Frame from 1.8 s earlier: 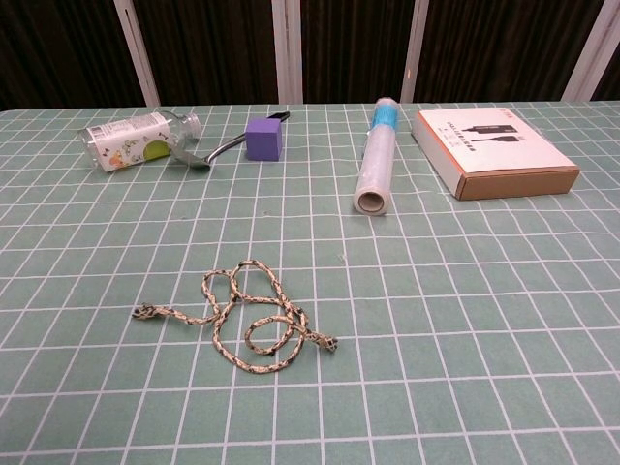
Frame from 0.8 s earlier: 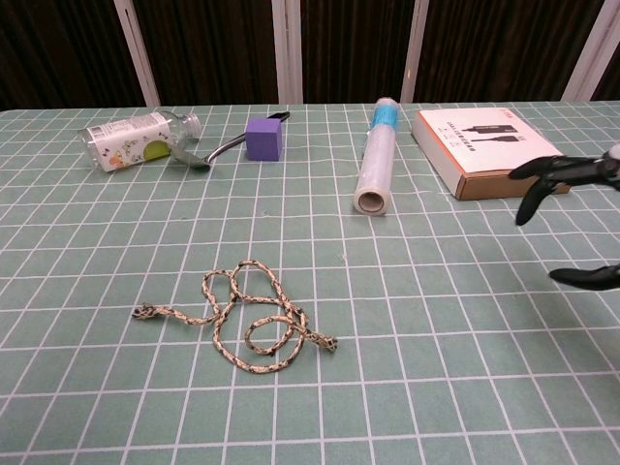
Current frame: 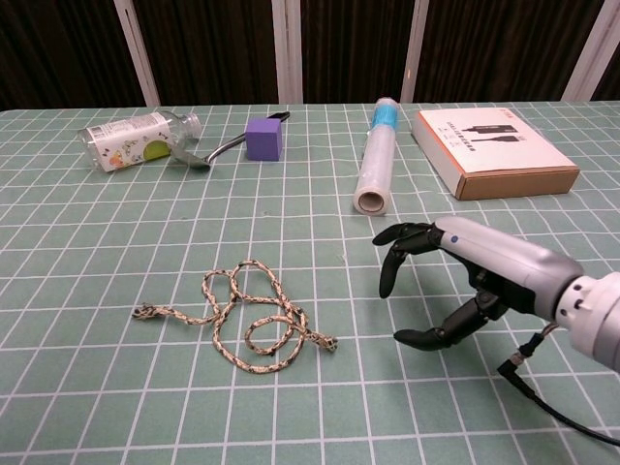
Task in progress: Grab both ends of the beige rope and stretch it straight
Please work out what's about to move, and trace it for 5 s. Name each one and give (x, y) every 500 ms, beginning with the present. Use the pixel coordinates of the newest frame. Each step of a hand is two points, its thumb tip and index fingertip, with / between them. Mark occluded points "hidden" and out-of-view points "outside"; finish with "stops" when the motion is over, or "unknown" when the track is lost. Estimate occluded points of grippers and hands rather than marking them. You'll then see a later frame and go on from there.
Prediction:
beige patterned rope: (248, 318) (248, 318) (248, 318) (248, 318) (248, 317) (248, 315) (254, 313) (265, 308) (283, 298) (291, 293) (296, 291)
left robot hand: outside outside outside outside outside outside outside outside (17, 260)/(49, 204) (117, 292)/(133, 260) (171, 320)/(180, 300)
right robot hand: (395, 335)/(384, 296) (356, 350)/(355, 318) (340, 351)/(342, 326) (332, 349)/(335, 329) (329, 344)/(332, 332) (332, 335)/(335, 329) (353, 312)/(356, 306) (394, 260)/(397, 254) (429, 238)/(433, 232) (447, 231)/(451, 226) (458, 226)/(462, 221)

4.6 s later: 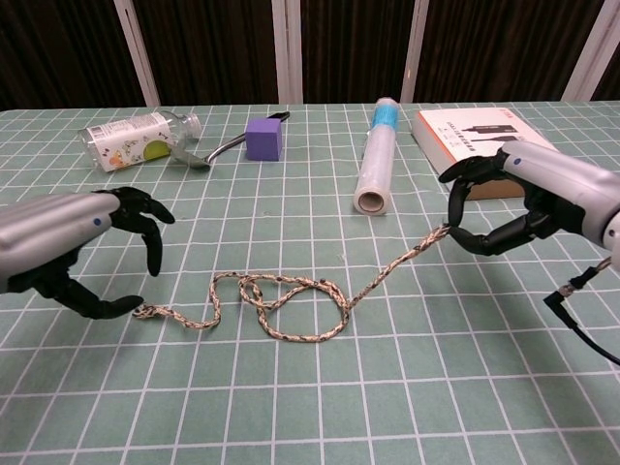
beige patterned rope: (293, 293) (296, 291) (298, 292) (300, 292) (306, 287) (312, 266) (309, 247) (310, 252) (310, 240) (310, 229) (312, 235)
left robot hand: (141, 300)/(154, 274) (178, 325)/(186, 306) (182, 329)/(188, 313) (183, 328)/(185, 317) (174, 311)/(173, 304) (112, 255)/(109, 248) (13, 201)/(11, 193) outside outside outside (0, 245)/(0, 237)
right robot hand: (449, 230)/(453, 225) (460, 226)/(464, 220) (464, 227)/(468, 222) (464, 227)/(468, 222) (475, 218)/(479, 213) (532, 195)/(536, 189) (611, 176)/(612, 169) outside outside outside outside

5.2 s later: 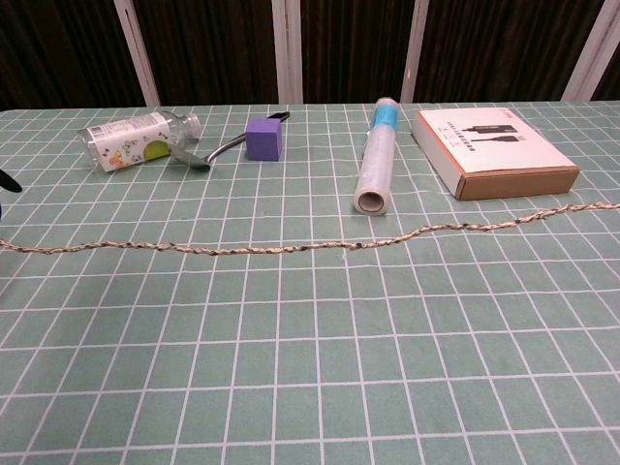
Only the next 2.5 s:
beige patterned rope: (314, 241) (323, 255) (339, 269) (356, 281) stops
left robot hand: (0, 245)/(0, 237) (13, 256)/(9, 249) (15, 267)/(22, 248) (7, 280)/(30, 244) outside outside

